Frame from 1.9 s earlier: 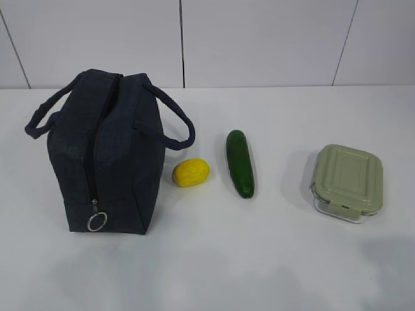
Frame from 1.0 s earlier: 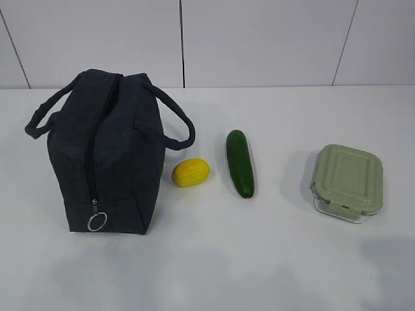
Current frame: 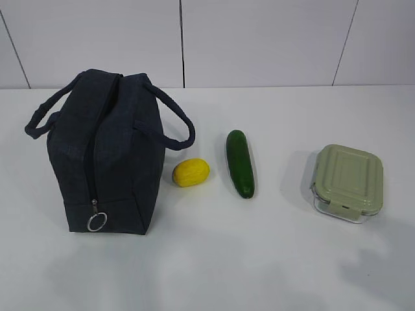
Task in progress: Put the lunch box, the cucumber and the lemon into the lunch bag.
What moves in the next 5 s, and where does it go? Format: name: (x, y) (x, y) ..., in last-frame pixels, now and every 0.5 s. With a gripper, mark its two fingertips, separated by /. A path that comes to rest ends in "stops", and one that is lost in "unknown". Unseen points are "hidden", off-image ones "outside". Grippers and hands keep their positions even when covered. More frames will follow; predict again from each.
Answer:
robot's right gripper: outside outside (374, 183)/(397, 196) (392, 157)/(400, 169) outside (414, 176)/outside (391, 178)/(406, 202) (386, 174)/(400, 198) (372, 182)/(381, 207) (372, 177)/(380, 200) (364, 177)/(372, 200)

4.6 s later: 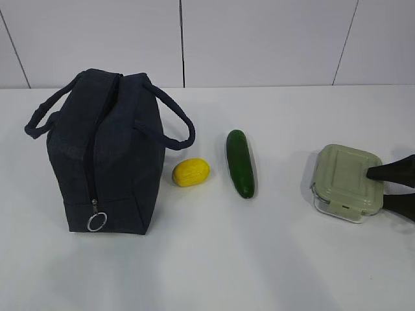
robot's right gripper: (372, 177)/(380, 200) (363, 177)/(371, 200) (363, 176)/(371, 200) (363, 178)/(371, 199) (364, 178)/(370, 198) stops

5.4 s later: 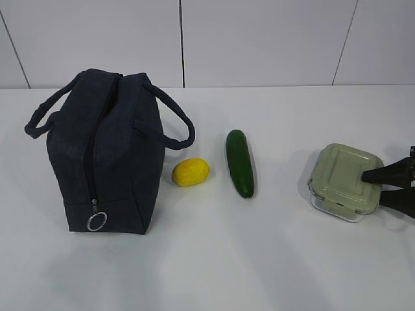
green-lidded lunch box: (346, 182) (347, 181) (349, 172) (323, 170) (316, 151) (304, 119) (282, 79) (253, 67) (235, 37) (222, 34) (187, 45)
robot's left gripper: outside outside outside outside outside outside outside outside outside (44, 99)/(62, 94) (74, 116)/(86, 113)
robot's right gripper: (366, 180)/(372, 197) (367, 180)/(372, 197) (371, 171)/(377, 187) (343, 167)/(350, 183) (336, 148)/(343, 165) (326, 115)/(332, 135) (304, 73)/(307, 97) (278, 63)/(280, 89) (262, 27)/(265, 55) (263, 16)/(265, 46) (213, 37)/(218, 67)

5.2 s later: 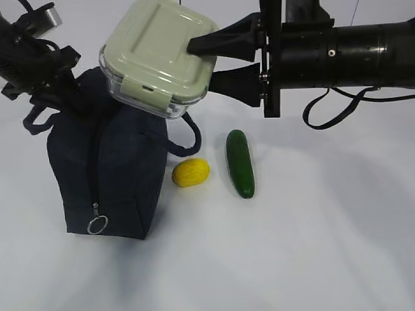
navy lunch bag: (108, 153) (111, 127) (107, 101) (110, 97) (120, 96) (120, 106) (117, 120) (118, 125) (132, 133) (147, 144) (131, 144)
green-lidded lunch box: (159, 58) (164, 60) (171, 71) (164, 83) (149, 85) hidden hidden (135, 123) hidden (156, 164) (139, 163)
green cucumber: (240, 163) (240, 163) (240, 163) (240, 163) (240, 163) (240, 163) (240, 163) (240, 163) (245, 163) (255, 161) (254, 161)
yellow lemon: (191, 172) (191, 172) (191, 172) (191, 172) (191, 172) (191, 172) (192, 172) (192, 178) (189, 194) (213, 194) (193, 188)
robot's left gripper: (90, 114)/(90, 114) (100, 79)/(100, 79) (101, 38)/(101, 38) (130, 45)/(130, 45) (143, 39)/(143, 39) (151, 60)/(151, 60) (154, 72)/(154, 72) (152, 72)/(152, 72) (150, 79)/(150, 79) (135, 80)/(135, 80) (96, 91)/(96, 91)
robot's right gripper: (191, 48)/(197, 77) (190, 52)/(198, 79) (197, 67)/(206, 91) (177, 74)/(187, 97) (156, 77)/(167, 98) (153, 85)/(164, 105) (141, 107)/(152, 125) (137, 115)/(148, 133) (133, 111)/(145, 131) (129, 109)/(140, 130) (118, 98)/(130, 118)

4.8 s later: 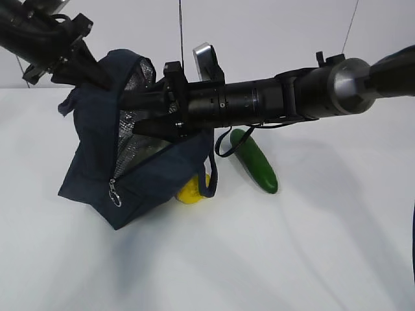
navy lunch bag: (135, 144) (123, 144) (108, 147) (98, 148) (97, 148) (96, 148) (96, 148) (96, 148) (96, 148) (96, 148) (108, 144)
green-lidded lunch box: (143, 166) (133, 159) hidden hidden hidden hidden hidden hidden hidden hidden hidden
green cucumber: (254, 161) (253, 161) (250, 162) (249, 162) (250, 162) (250, 162) (251, 162) (251, 162) (250, 163) (248, 163) (219, 124)
robot's left gripper: (109, 87)/(109, 87) (72, 102)/(72, 102) (72, 116)/(72, 116) (69, 116)/(69, 116) (69, 116)/(69, 116) (66, 118)/(66, 118) (66, 118)/(66, 118) (66, 119)/(66, 119) (66, 119)/(66, 119) (66, 119)/(66, 119) (73, 114)/(73, 114)
robot's right gripper: (124, 105)/(134, 126) (115, 93)/(131, 109) (115, 39)/(135, 55) (188, 71)/(210, 72) (213, 92)/(236, 88) (224, 128)/(246, 123) (227, 145)/(248, 140) (235, 146)/(257, 143) (232, 156)/(253, 153) (234, 156)/(251, 154) (228, 118)/(245, 118)

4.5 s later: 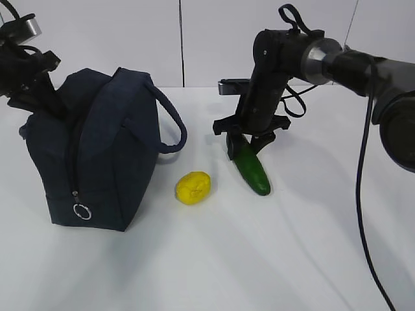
navy lunch bag: (96, 148) (109, 143) (121, 139) (125, 136) (126, 135) (126, 135) (113, 137) (97, 142) (84, 144) (82, 144) (80, 144)
green cucumber: (248, 163) (218, 123) (187, 82) (167, 91) (149, 118) (127, 153) hidden hidden hidden hidden hidden
robot's left gripper: (66, 119)/(66, 119) (73, 113)/(73, 113) (104, 80)/(104, 80) (111, 77)/(111, 77) (114, 75)/(114, 75) (113, 77)/(113, 77) (89, 93)/(89, 93) (61, 119)/(61, 119) (45, 128)/(45, 128) (43, 128)/(43, 128) (33, 128)/(33, 128)
robot's right gripper: (234, 156)/(250, 154) (227, 115)/(244, 115) (182, 65)/(200, 75) (146, 71)/(162, 85) (144, 86)/(164, 104) (137, 79)/(161, 102) (135, 75)/(159, 99) (154, 69)/(179, 87) (182, 79)/(213, 85) (187, 131)/(219, 130) (187, 145)/(219, 144)

